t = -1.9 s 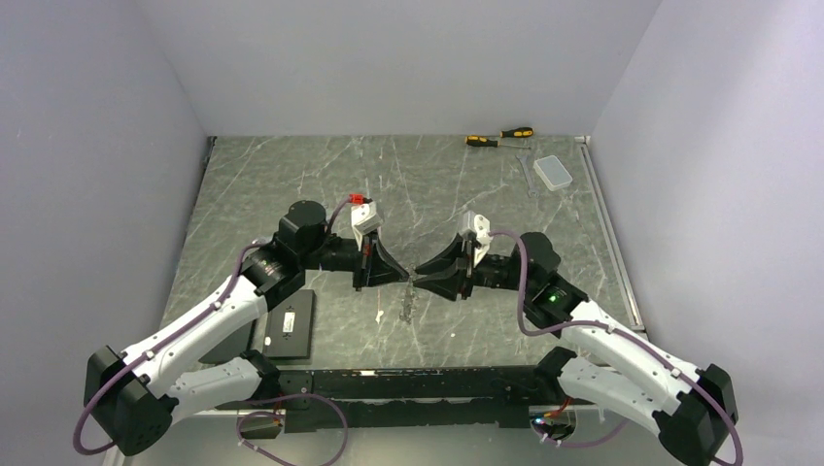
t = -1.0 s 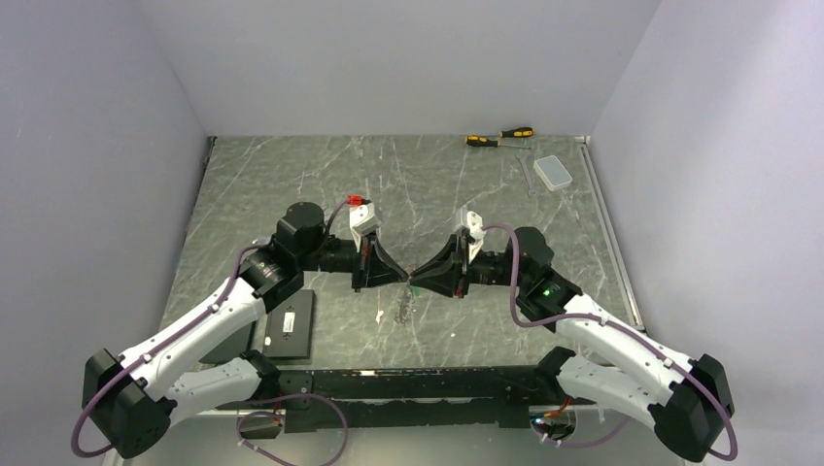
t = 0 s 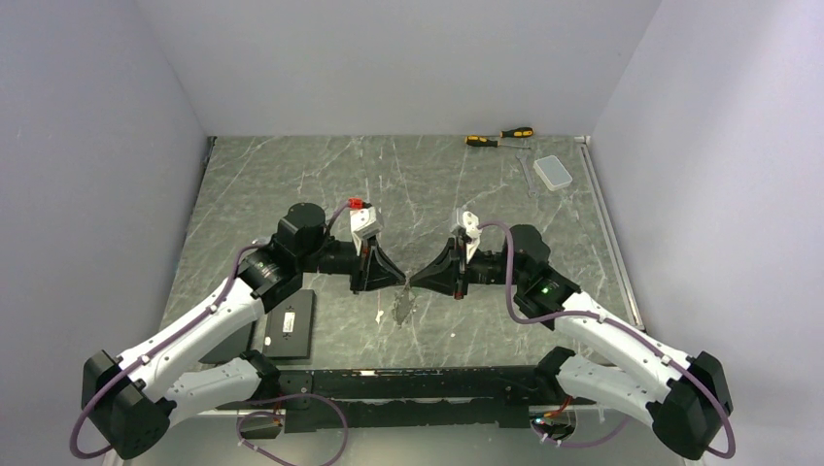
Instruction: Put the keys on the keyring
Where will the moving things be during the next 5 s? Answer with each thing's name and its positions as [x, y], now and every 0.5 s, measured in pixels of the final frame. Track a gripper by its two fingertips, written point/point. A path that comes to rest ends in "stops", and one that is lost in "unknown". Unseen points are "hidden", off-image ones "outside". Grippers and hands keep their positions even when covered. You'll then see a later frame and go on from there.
large metal keyring with small rings: [404, 304] [408, 307] [415, 304] [418, 308] [419, 312] [419, 312] [420, 313] [419, 309] [416, 301] stops
robot's left gripper: [404, 277]/[404, 280] [397, 274]/[400, 286] [391, 258]/[395, 297] [409, 253]/[409, 279] [422, 272]/[419, 287] [426, 276]/[424, 285] [428, 285]/[428, 285] [430, 285]/[430, 285] [422, 272]/[422, 272] stops
robot's right gripper: [410, 281]/[410, 280] [415, 283]/[415, 282] [424, 280]/[424, 279] [430, 281]/[430, 280] [431, 288]/[431, 287] [429, 287]/[429, 287] [428, 288]/[428, 288] [433, 288]/[433, 288] [424, 291]/[429, 276] [419, 288]/[425, 270] [413, 281]/[416, 270]

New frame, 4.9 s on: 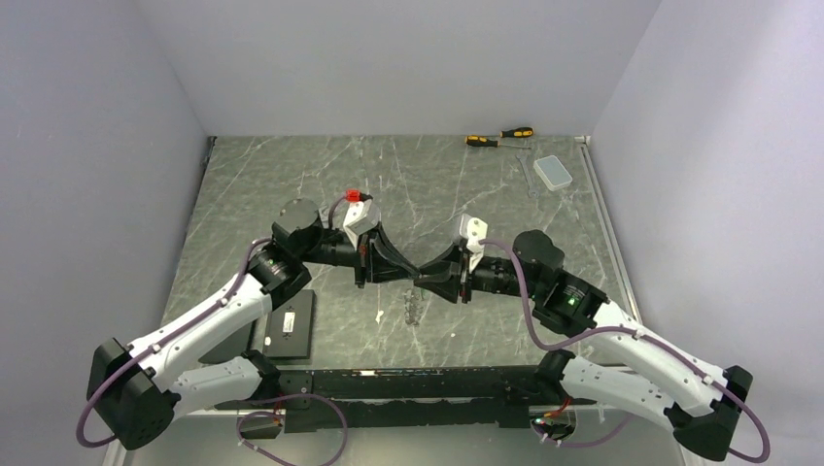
robot's left gripper: [419, 274]/[419, 274] [418, 265]/[418, 265] [417, 259]/[417, 259] [418, 259]/[418, 259] [418, 261]/[418, 261] [418, 261]/[418, 261] [418, 260]/[418, 260] [418, 261]/[418, 261] [416, 264]/[416, 271] [407, 255]/[406, 285] [400, 262]/[401, 293]
robot's right gripper: [414, 281]/[417, 270] [407, 277]/[410, 264] [426, 291]/[432, 264] [425, 283]/[430, 264] [416, 272]/[420, 261] [414, 269]/[415, 265] [414, 268]/[414, 265] [413, 267]/[414, 265] [415, 274]/[416, 272] [421, 285]/[421, 283] [422, 291]/[422, 290]

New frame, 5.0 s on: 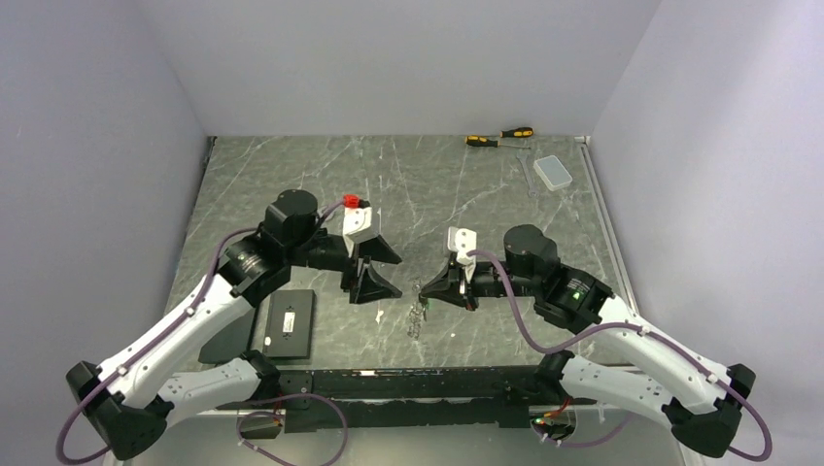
robot's left gripper: [401, 262]/[401, 293] [416, 279]/[415, 295] [423, 291]/[422, 298] [425, 295]/[425, 295] [426, 288]/[426, 288] [426, 287]/[426, 287] [428, 284]/[428, 284] stops
robot's right gripper: [422, 292]/[422, 290] [421, 296]/[421, 295] [421, 296]/[421, 295] [423, 299]/[423, 298] [426, 300]/[428, 284] [427, 290]/[428, 282] [427, 287]/[427, 283] [426, 282]/[427, 278] [432, 284]/[435, 270] [430, 288]/[433, 275] [427, 287]/[428, 281]

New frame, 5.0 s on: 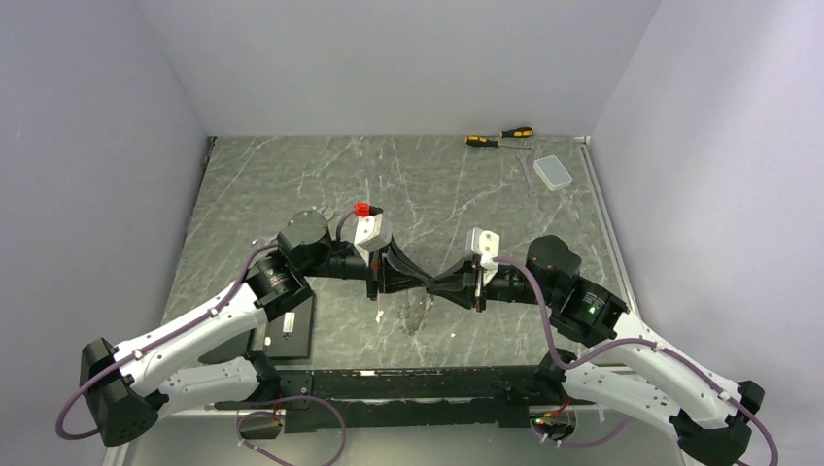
robot's left gripper: [432, 281]/[432, 281] [433, 280]/[433, 280] [433, 279]/[433, 279] [433, 278]/[433, 280] [428, 275]/[427, 298] [417, 263]/[418, 291] [428, 272]/[429, 289] [432, 282]/[432, 290] [434, 289]/[434, 289] [433, 282]/[433, 282] [434, 281]/[434, 281]

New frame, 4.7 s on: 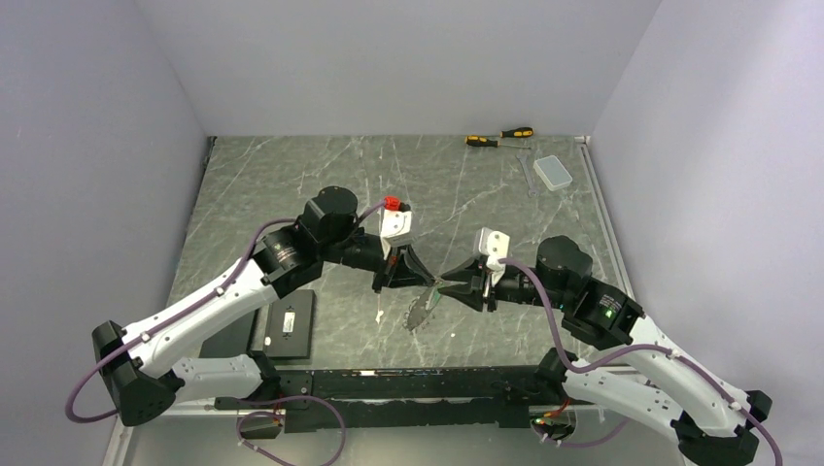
large metal keyring with small rings: [421, 308] [422, 309] [423, 309] [425, 310] [410, 294] [419, 295] [426, 296] [425, 294] [422, 288] stops
key with green tag: [435, 296] [435, 295] [434, 293] [434, 292] [424, 291] [432, 289] [436, 289] [437, 287] [438, 281] [437, 275] [436, 273]
robot's left gripper: [433, 282]/[433, 282] [434, 282]/[434, 282] [432, 280]/[432, 280] [431, 276]/[431, 276] [439, 269]/[439, 269] [442, 265]/[442, 265] [443, 266]/[443, 266] [441, 263]/[441, 263] [441, 255]/[441, 255] [440, 251]/[440, 251] [437, 248]/[437, 248]
robot's right gripper: [439, 289]/[442, 276] [438, 282]/[438, 281] [437, 282]/[437, 282] [436, 281]/[436, 280] [429, 280]/[429, 279] [439, 287]/[442, 275] [441, 279]/[445, 267] [436, 269]/[437, 266] [438, 267]/[441, 260] [439, 265]/[447, 248] [441, 262]/[446, 251]

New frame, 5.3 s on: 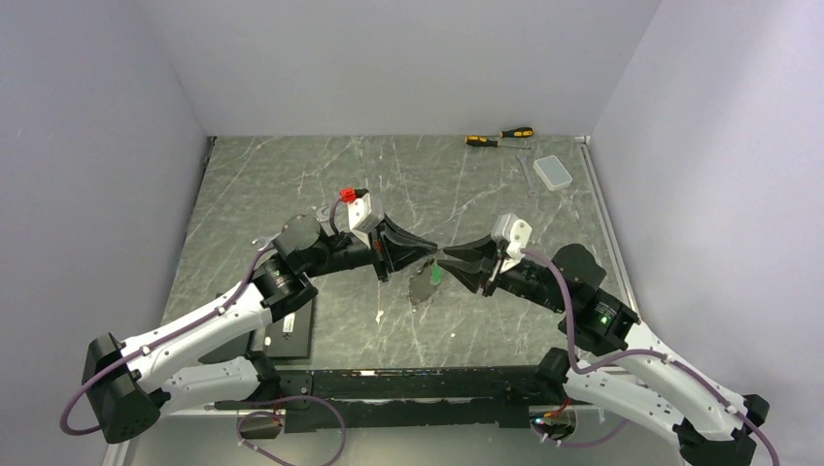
large metal keyring with small rings: [424, 282] [420, 281] [422, 276] [429, 290] [433, 299] [432, 302] [429, 305] [429, 304] [428, 301] stops
key with green tag: [435, 272] [435, 269] [435, 268] [438, 279] [440, 287] [439, 289] [439, 290] [441, 289] [441, 287] stops
robot's left gripper: [436, 247]/[436, 247] [436, 246]/[436, 246] [435, 247]/[435, 247] [427, 246]/[431, 266] [428, 261]/[428, 278] [434, 271]/[433, 282] [439, 269]/[439, 277] [441, 276]/[441, 276] [438, 272]/[438, 272] [440, 268]/[440, 268] [441, 266]/[441, 266]
robot's right gripper: [437, 260]/[442, 249] [433, 255]/[436, 250] [434, 251]/[434, 251] [436, 268]/[437, 268] [440, 275]/[441, 275] [440, 276]/[440, 275] [440, 276]/[441, 275] [442, 276]/[442, 276] [445, 283]/[450, 266] [448, 280]/[453, 267] [441, 272]/[444, 266]

